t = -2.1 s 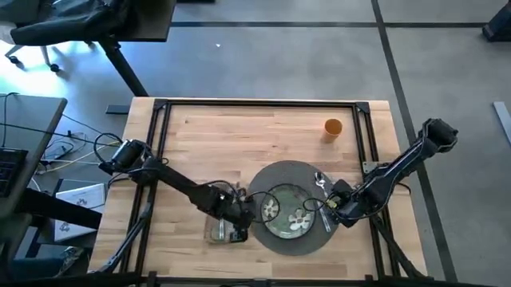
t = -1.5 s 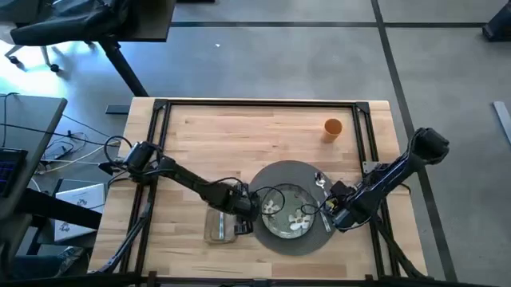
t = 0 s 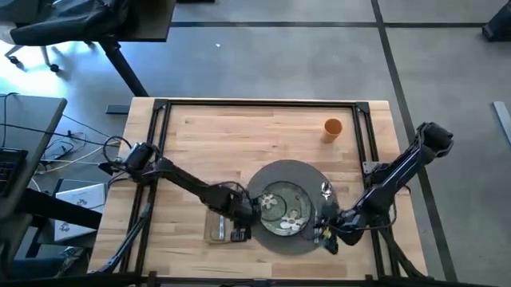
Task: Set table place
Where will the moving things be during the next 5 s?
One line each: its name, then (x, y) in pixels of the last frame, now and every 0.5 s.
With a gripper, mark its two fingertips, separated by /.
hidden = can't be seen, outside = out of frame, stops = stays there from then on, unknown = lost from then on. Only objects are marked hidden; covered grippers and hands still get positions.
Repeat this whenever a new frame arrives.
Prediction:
green plate with white flowers: (284, 208) (284, 208) (284, 207) (283, 204) (283, 204) (280, 200) (277, 200) (275, 200) (275, 200) (277, 203) (278, 206)
silver spoon: (327, 207) (327, 207) (326, 206) (326, 202) (324, 199) (320, 193) (318, 196) (317, 198) (317, 198) (319, 203) (320, 209)
silver table knife: (315, 214) (315, 214) (314, 213) (314, 209) (313, 207) (310, 201) (307, 202) (307, 204) (307, 204) (307, 209) (308, 214)
right gripper: (319, 226)/(318, 222) (311, 226)/(310, 222) (306, 225)/(304, 222) (306, 222)/(304, 219) (304, 219)/(302, 215) (306, 213)/(304, 210) (316, 213)/(314, 209) (323, 210)/(321, 206) (324, 209)/(322, 205) (323, 214)/(322, 210) (324, 219)/(323, 214)

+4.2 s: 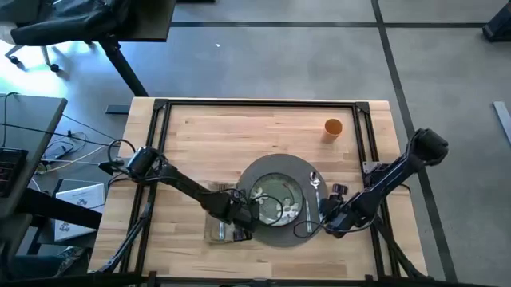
silver spoon: (317, 198) (320, 206) (320, 210) stops
silver table knife: (307, 204) (308, 212) stops
orange cup: (331, 131) (331, 131) (331, 131) (331, 131) (331, 131) (331, 131) (330, 130) (312, 149) stops
left gripper: (248, 214)/(249, 210) (248, 216)/(248, 212) (246, 218)/(247, 214) (235, 209)/(237, 203) (226, 191)/(228, 186) (226, 192)/(228, 187) (226, 192)/(228, 187) (226, 192)/(228, 187) (226, 189)/(228, 183) (228, 173)/(228, 168) (213, 163)/(213, 161)
right gripper: (323, 210)/(322, 206) (323, 216)/(322, 212) (325, 220)/(323, 214) (325, 188)/(323, 174) (328, 142)/(324, 126) (335, 136)/(323, 124) (334, 133)/(323, 122) (316, 152)/(309, 139) (314, 154)/(306, 140) (315, 155)/(309, 136) (318, 157)/(317, 151)

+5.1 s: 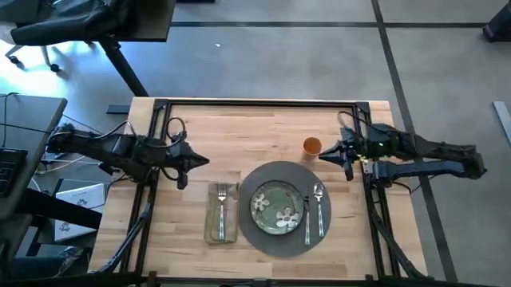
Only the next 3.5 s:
left gripper: (209, 162)/(209, 160) (204, 163)/(204, 162) (203, 167)/(203, 166) (200, 170)/(200, 169) (199, 173)/(199, 171) (201, 172)/(201, 170) stops

